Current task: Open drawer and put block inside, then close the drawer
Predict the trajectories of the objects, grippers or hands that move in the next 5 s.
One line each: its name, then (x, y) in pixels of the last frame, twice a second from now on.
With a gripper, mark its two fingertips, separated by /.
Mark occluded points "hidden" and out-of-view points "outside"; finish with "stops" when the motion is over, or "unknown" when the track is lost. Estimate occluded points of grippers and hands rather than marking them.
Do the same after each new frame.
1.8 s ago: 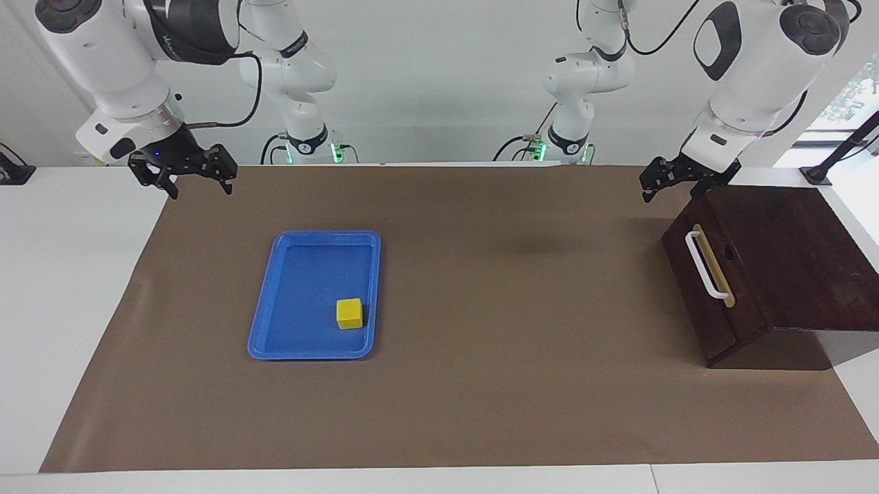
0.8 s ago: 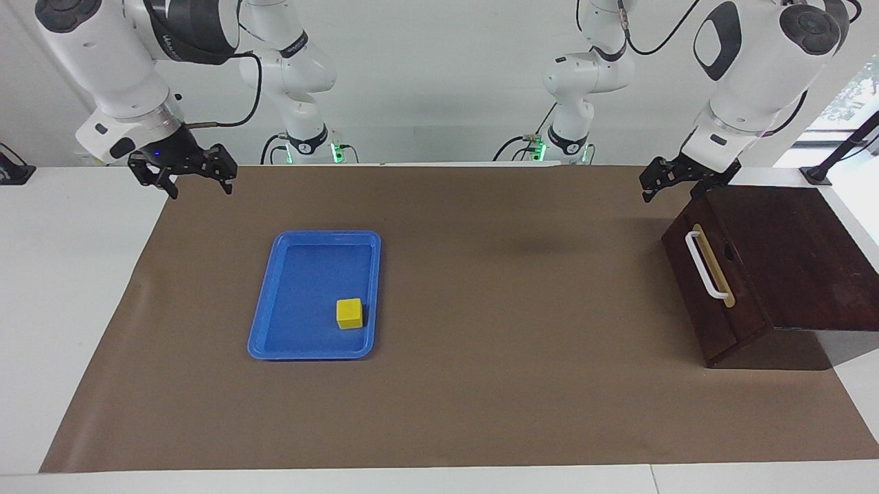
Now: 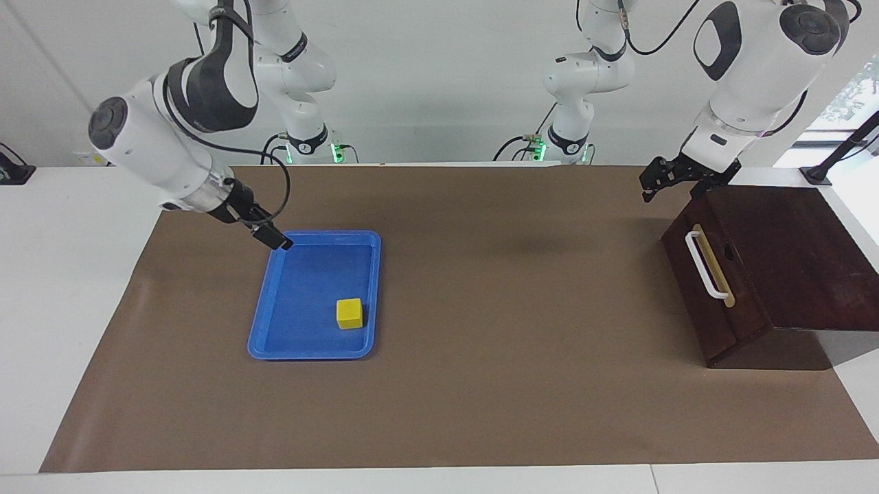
yellow block: (349, 313) (349, 313) (349, 313) (349, 313) (349, 313) (349, 313) (349, 313) (349, 313) (348, 312) (350, 298) (369, 256)
robot's left gripper: (648, 199)/(693, 196) (648, 199)/(693, 196) (648, 199)/(693, 196) (648, 199)/(693, 196) (648, 199)/(693, 196) (645, 199)/(690, 196) (628, 208)/(673, 207) (634, 221)/(682, 218) (646, 247)/(692, 240) (661, 266)/(708, 258) (669, 281)/(714, 274)
robot's right gripper: (268, 220)/(288, 245) (322, 263)/(327, 297) (333, 290)/(335, 326) (340, 296)/(342, 332) (344, 297)/(346, 333) (346, 299)/(348, 331) (344, 298)/(347, 331) (343, 299)/(345, 331) (345, 305)/(346, 326) (342, 292)/(344, 314) (364, 240)/(367, 263)

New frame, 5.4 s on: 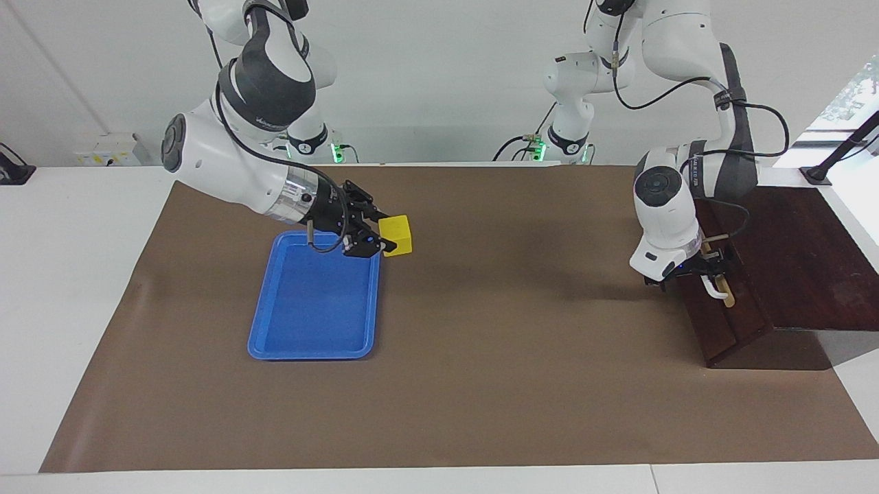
yellow block: (396, 236) (397, 236) (394, 236) (387, 239) (387, 239) (387, 239) (387, 239) (390, 239) (425, 235) (436, 237) (456, 242)
wooden drawer with white handle: (758, 270) (755, 270) (740, 270) (715, 270) (705, 269) (701, 269) stops
robot's left gripper: (667, 289)/(712, 282) (665, 289)/(710, 282) (645, 290)/(690, 284) (616, 288)/(660, 286) (607, 288)/(650, 285) (602, 287)/(645, 284) (599, 283)/(643, 283) (600, 256)/(646, 249) (549, 261)/(570, 231) (540, 274)/(532, 235) (513, 269)/(502, 231)
robot's right gripper: (389, 224)/(393, 247) (390, 224)/(394, 246) (388, 225)/(391, 248) (382, 227)/(385, 250) (382, 227)/(385, 250) (382, 227)/(385, 250) (382, 227)/(385, 250) (383, 227)/(386, 250) (416, 225)/(419, 247) (431, 225)/(434, 247) (447, 230)/(451, 252)

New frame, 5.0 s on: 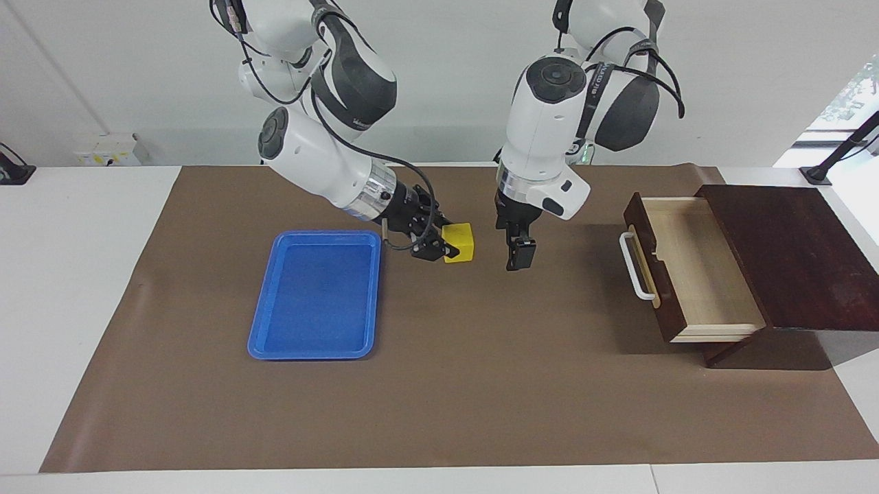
yellow block: (457, 243) (478, 250) (482, 248) (482, 248) (484, 246) (485, 245) (486, 244) (486, 244) (512, 252) (593, 263) (674, 262)
robot's left gripper: (514, 269)/(502, 231) (515, 268)/(503, 230) (508, 266)/(498, 228) (504, 264)/(494, 226) (501, 263)/(492, 225) (500, 261)/(492, 230) (499, 259)/(494, 237) (499, 258)/(494, 236) (515, 264)/(512, 242) (605, 284)/(602, 260) (700, 272)/(693, 249)
robot's right gripper: (450, 231)/(454, 253) (473, 238)/(476, 260) (476, 237)/(478, 259) (477, 237)/(479, 259) (480, 234)/(483, 256) (480, 234)/(483, 256) (481, 233)/(483, 255) (479, 225)/(482, 259) (418, 241)/(413, 284) (327, 239)/(338, 274) (281, 242)/(314, 262)

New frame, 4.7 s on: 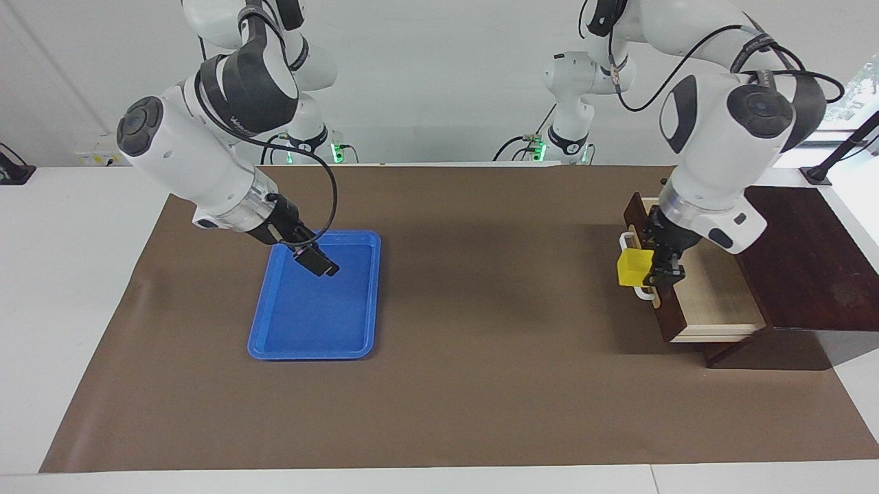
yellow block: (635, 268) (698, 259) (699, 262) (685, 259) (684, 258) (684, 258) (685, 258) (685, 258) (686, 258) (691, 257) hidden
wooden drawer with white handle: (695, 269) (695, 269) (695, 269) (695, 269) (695, 269) (695, 269) (695, 269) (695, 269) (695, 269) (702, 266) (752, 269)
robot's left gripper: (648, 283)/(643, 259) (713, 273)/(704, 249) (714, 274)/(705, 252) (697, 272)/(689, 252) (694, 270)/(686, 250) (707, 274)/(691, 241) (662, 272)/(652, 238) (630, 281)/(623, 246) (641, 284)/(634, 249) (654, 283)/(646, 248) (717, 277)/(708, 243)
robot's right gripper: (314, 241)/(334, 270) (261, 242)/(300, 256) (201, 210)/(250, 209) (183, 163)/(233, 157) (191, 176)/(239, 170) (184, 185)/(235, 181) stops

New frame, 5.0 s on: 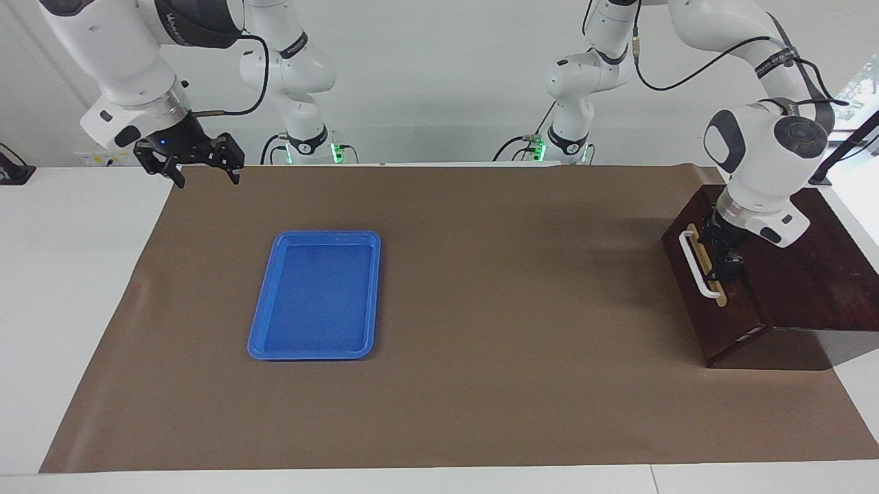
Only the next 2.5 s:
robot's left gripper: (713, 278)/(704, 243) (720, 276)/(711, 242) (676, 283)/(673, 248) (658, 260)/(678, 231) (659, 225)/(702, 216) (646, 220)/(689, 215)

